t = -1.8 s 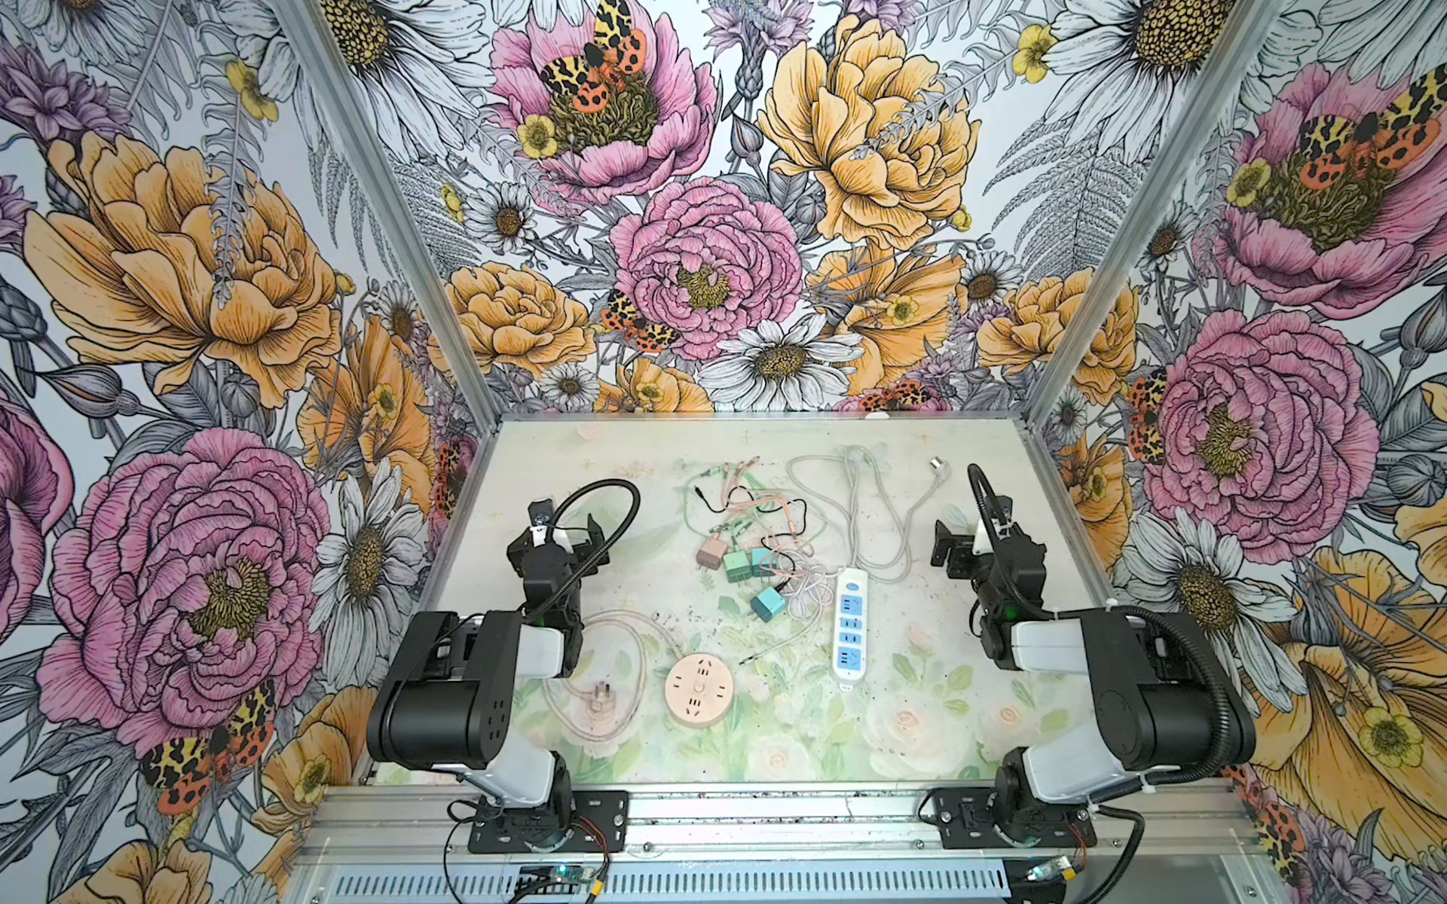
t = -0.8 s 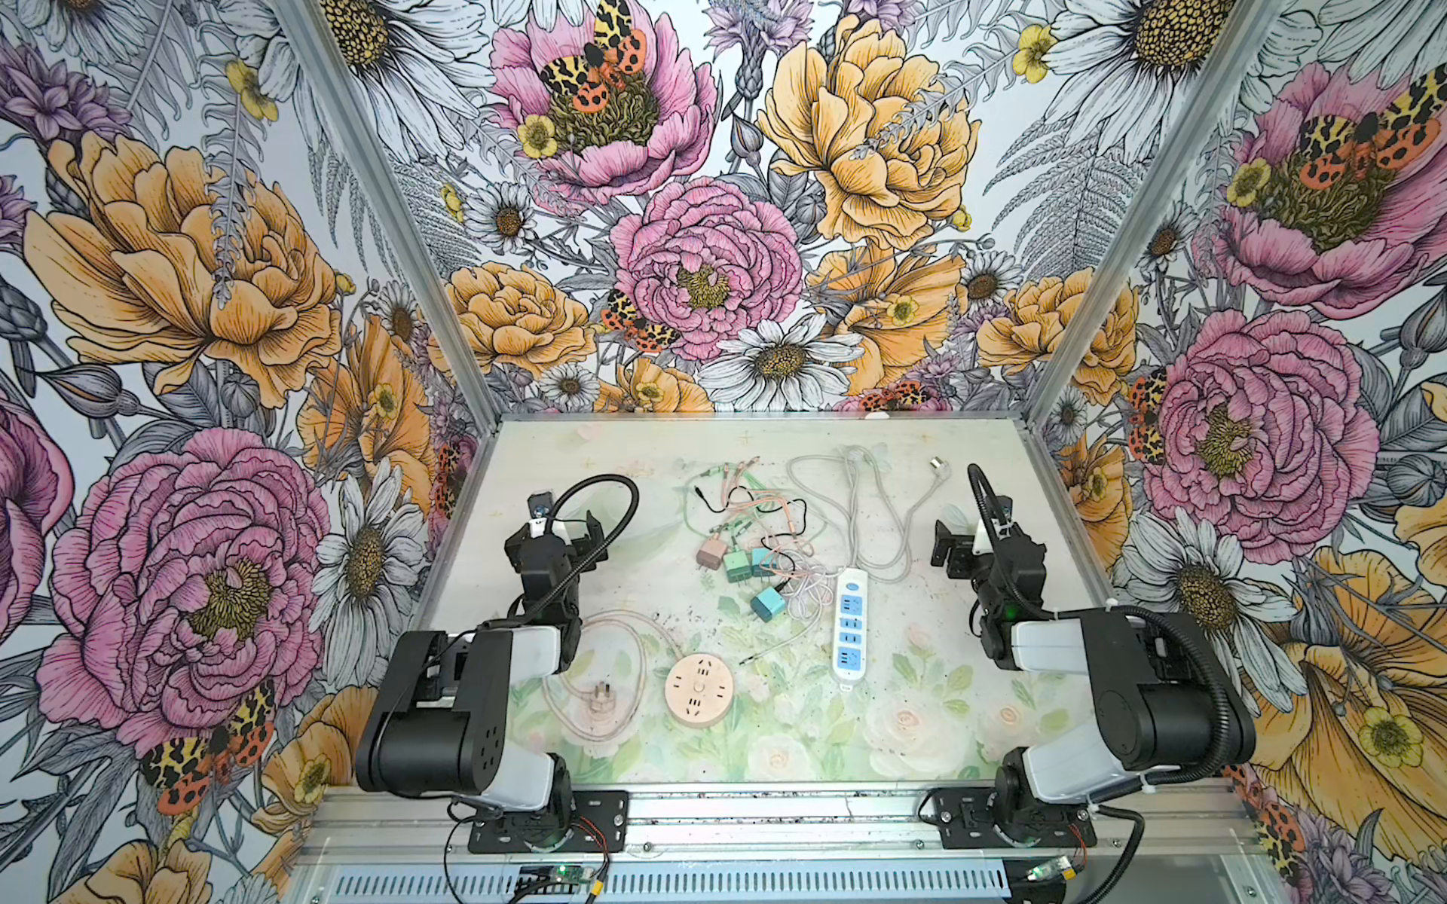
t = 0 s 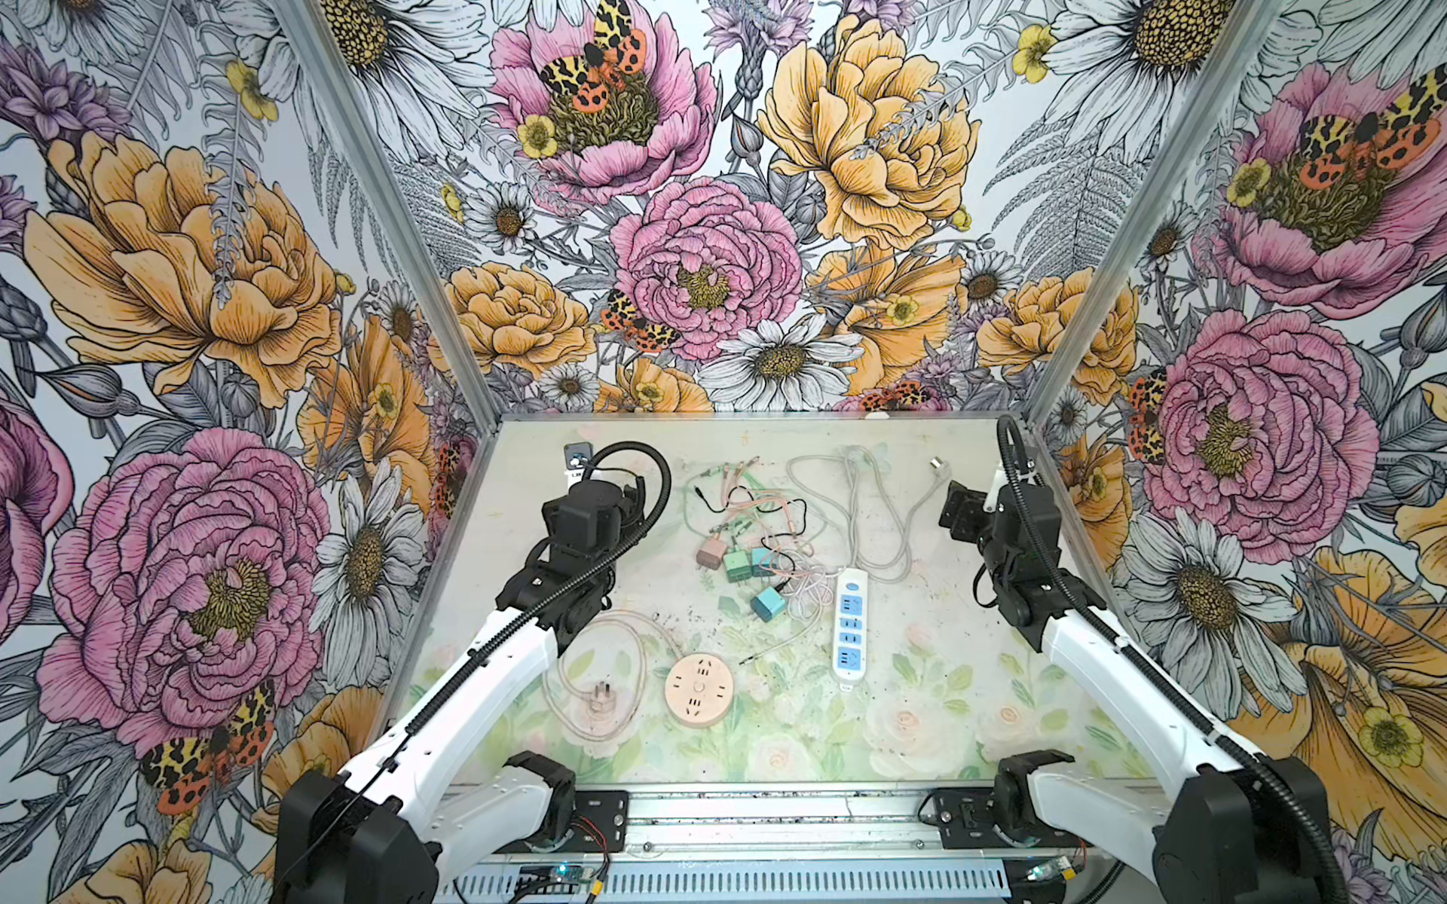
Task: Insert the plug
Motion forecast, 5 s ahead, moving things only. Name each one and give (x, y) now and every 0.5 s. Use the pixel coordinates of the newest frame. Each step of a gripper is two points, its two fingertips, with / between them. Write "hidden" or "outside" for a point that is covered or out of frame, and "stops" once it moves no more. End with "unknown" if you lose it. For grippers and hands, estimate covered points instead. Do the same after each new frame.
robot's left gripper: (574, 498)/(627, 491) (631, 525)/(679, 524) (628, 540)/(677, 538) (630, 546)/(679, 544) (630, 552)/(679, 551) (635, 560)/(683, 559) (635, 558)/(683, 557) (659, 545)/(703, 544) (686, 542)/(726, 546) (697, 547)/(732, 551) (691, 553)/(712, 554)
robot's right gripper: (951, 484)/(1004, 495) (888, 565)/(932, 572) (847, 614)/(891, 617) (834, 628)/(878, 629) (839, 632)/(876, 634) (838, 607)/(868, 611) (827, 603)/(856, 609) (837, 604)/(876, 613) (880, 572)/(921, 584) (893, 569)/(935, 582) (888, 565)/(930, 576)

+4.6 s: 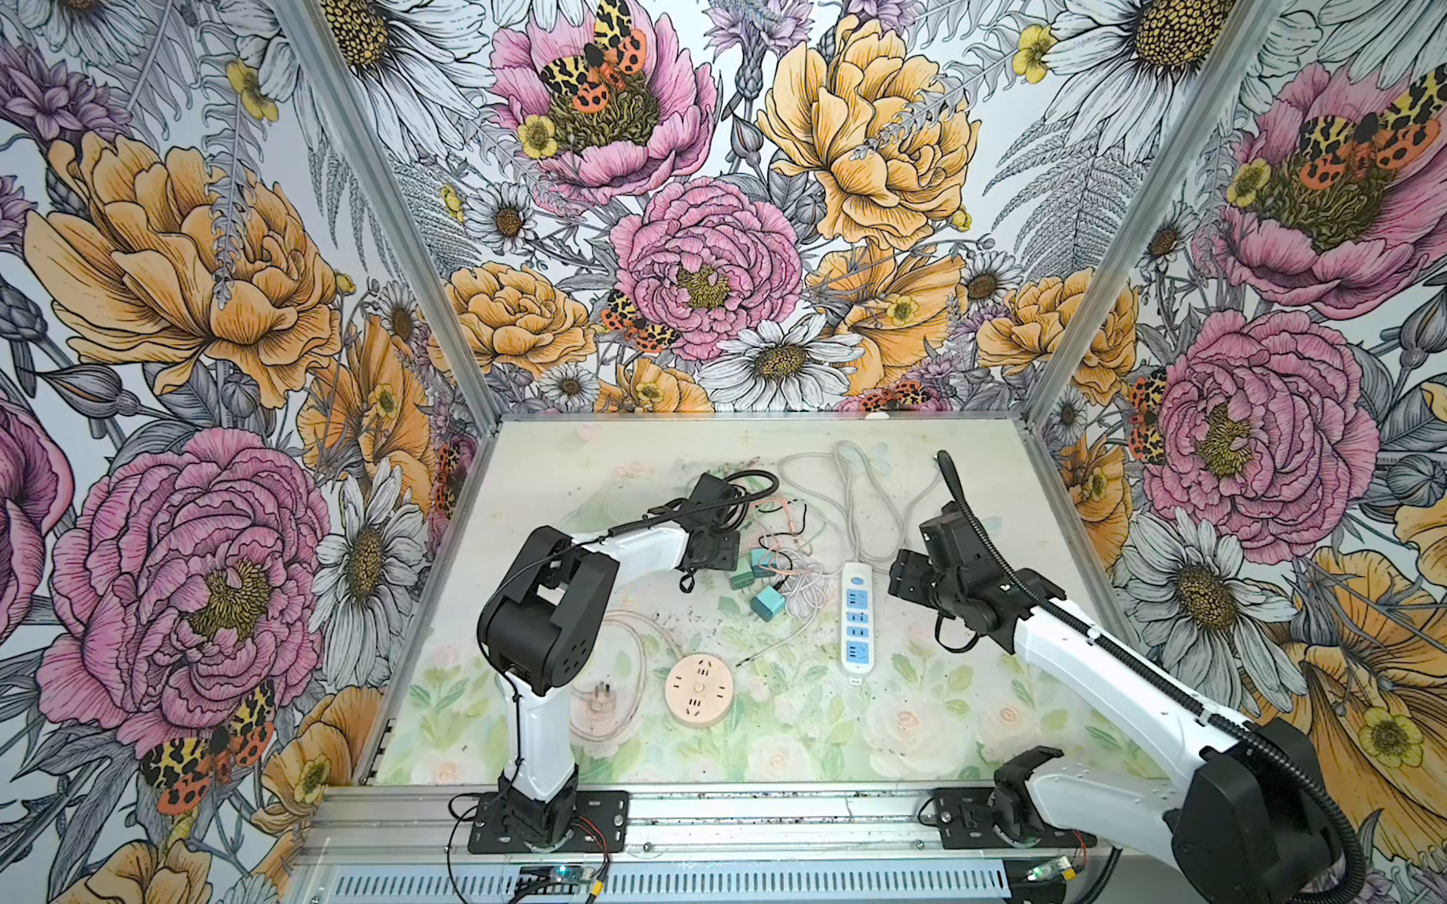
robot's left gripper: (696, 550)/(730, 553) (687, 547)/(708, 549) (678, 534)/(699, 535) (662, 535)/(683, 534) (665, 534)/(686, 534) (670, 534)/(691, 534) (687, 505)/(709, 506) (767, 485)/(789, 491) (852, 520)/(873, 528) (888, 544)/(908, 551) (920, 569)/(939, 578)
robot's right gripper: (892, 569)/(935, 582) (880, 560)/(921, 569) (818, 551)/(854, 550) (804, 564)/(836, 558) (778, 562)/(809, 553) (784, 535)/(788, 534) (834, 445)/(835, 445) (921, 400)/(923, 400) (1030, 417)/(1032, 417) (1040, 474)/(1042, 474) (1031, 531)/(1051, 538)

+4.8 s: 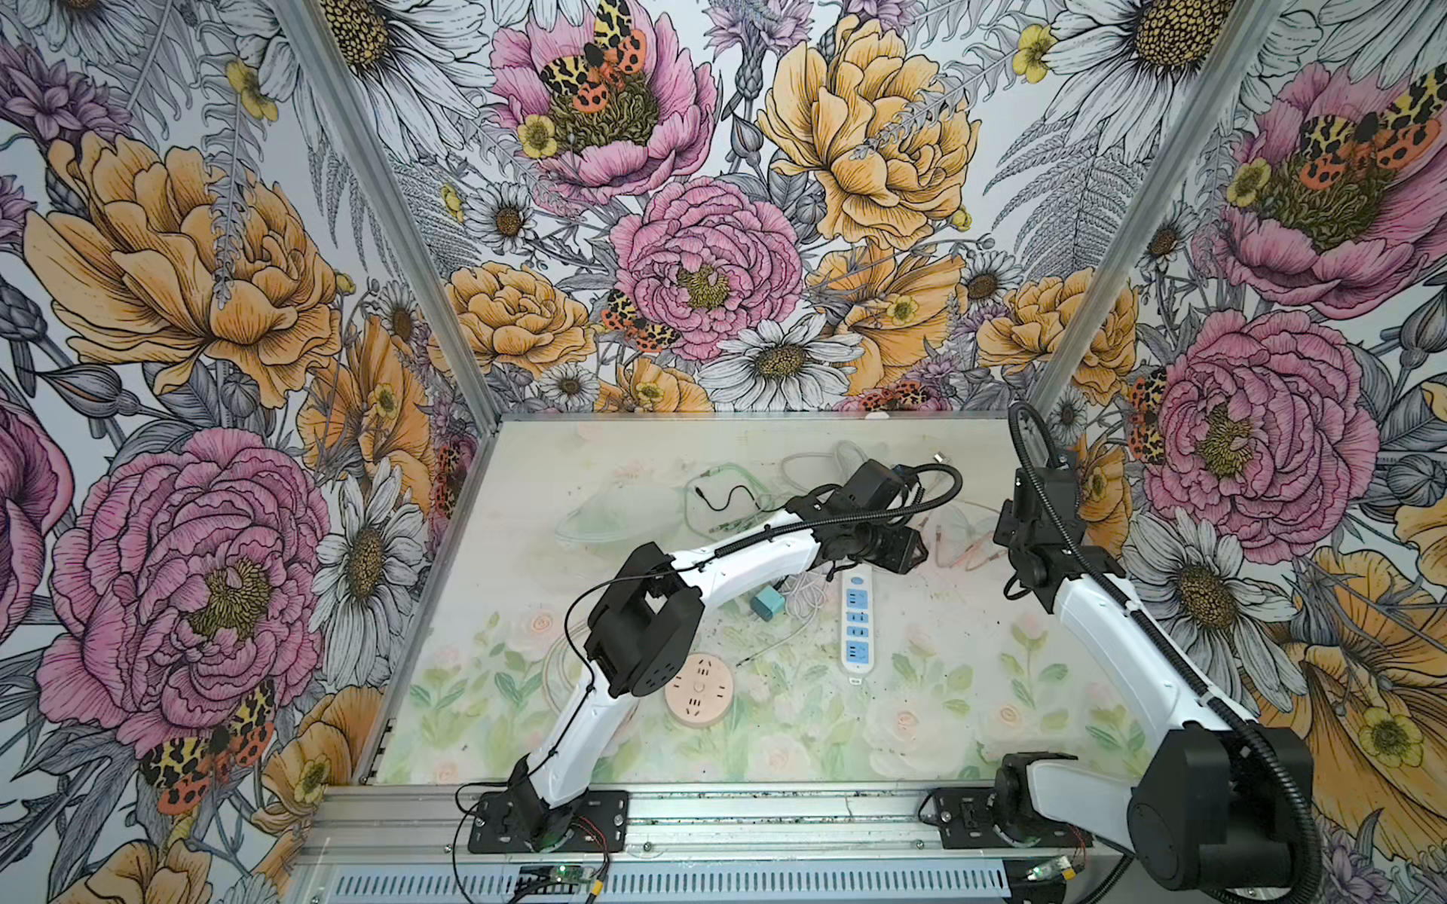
robot's left gripper: (906, 549)/(925, 557) (925, 576)/(944, 585) (906, 579)/(924, 589) (906, 583)/(922, 596) (915, 583)/(930, 596) (921, 592)/(935, 606) (925, 594)/(938, 608) (922, 591)/(939, 612) (888, 575)/(911, 604) (826, 579)/(854, 602) (820, 619)/(851, 637)
robot's right gripper: (1036, 515)/(1043, 517) (1010, 525)/(1059, 546) (977, 538)/(1010, 555) (944, 577)/(971, 595) (933, 578)/(961, 595) (924, 580)/(948, 597) (926, 582)/(936, 589) (924, 584)/(934, 592) (922, 583)/(932, 589) (913, 559)/(925, 563) (919, 559)/(931, 564)

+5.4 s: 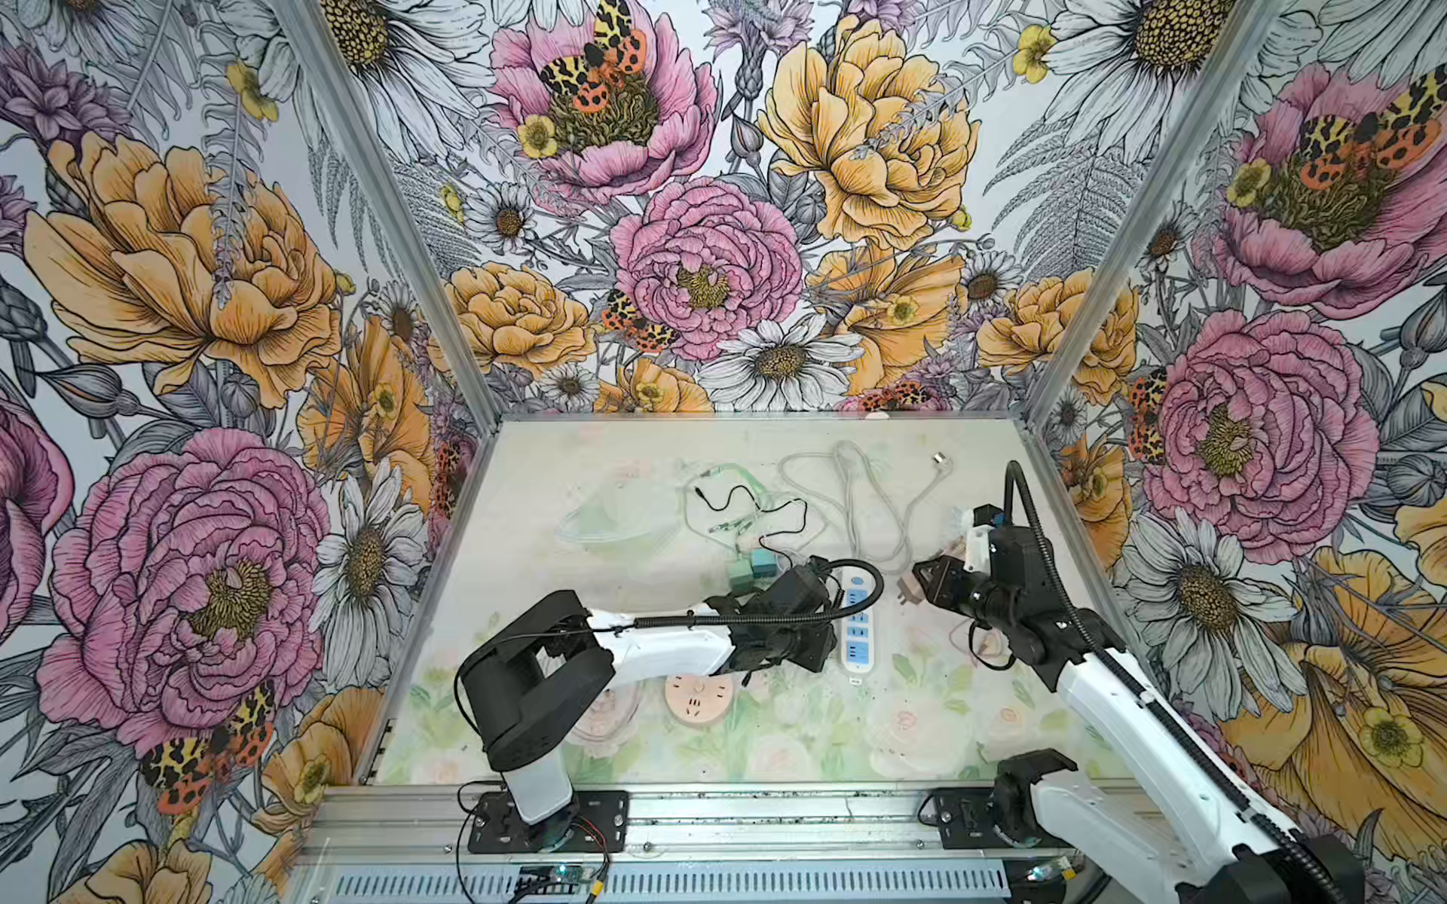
pink charger plug with cable: (911, 588) (915, 586) (919, 585) (910, 589) (889, 611) (879, 635) hidden hidden hidden hidden hidden
robot's left gripper: (817, 635)/(834, 643) (824, 643)/(830, 645) (837, 646)/(842, 648) (824, 620)/(830, 622) (796, 607)/(803, 608) (794, 604)/(801, 605) (792, 605)/(799, 606) stops
robot's right gripper: (915, 568)/(928, 573) (921, 567)/(935, 572) (924, 565)/(938, 569) (915, 567)/(929, 570) (888, 594)/(903, 596) (872, 622)/(888, 623) (878, 629)/(895, 630) (866, 629)/(882, 629) stops

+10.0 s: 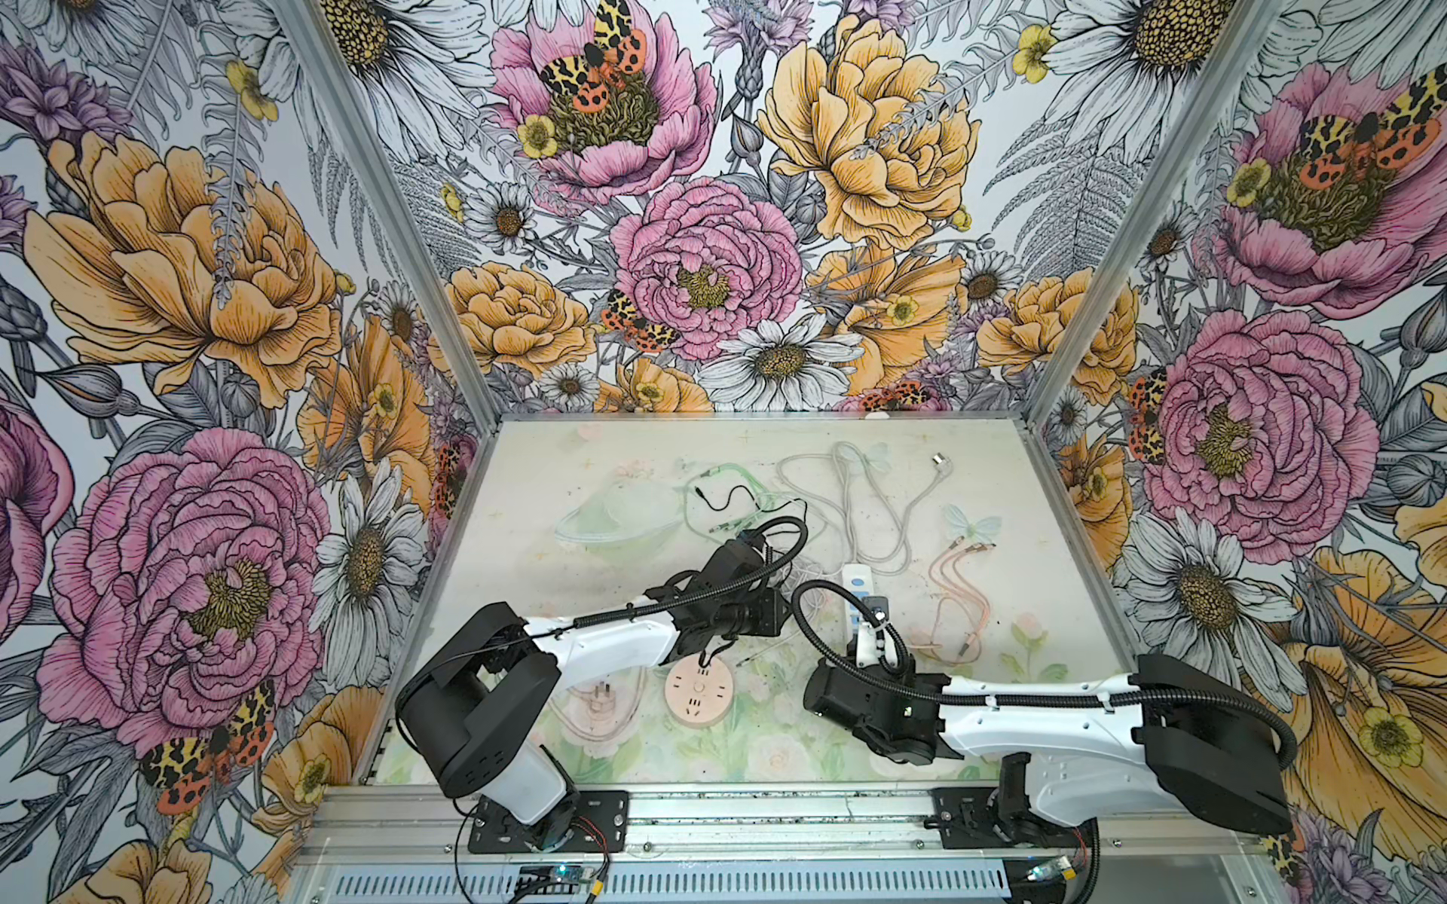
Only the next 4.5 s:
robot's left gripper: (780, 610)/(790, 610) (781, 609)/(792, 609) (781, 609)/(794, 610) (784, 604)/(798, 605) (783, 605)/(798, 606) (781, 600)/(797, 601) (782, 598)/(800, 599) (770, 572)/(790, 573) (725, 539)/(749, 541) (720, 505)/(744, 507)
robot's right gripper: (858, 641)/(874, 641) (856, 642)/(872, 642) (848, 639)/(864, 638) (850, 646)/(867, 645) (846, 662)/(867, 659) (848, 668)/(874, 665) (839, 681)/(875, 674) (860, 651)/(900, 644) (876, 478)/(926, 485) (880, 466)/(920, 479)

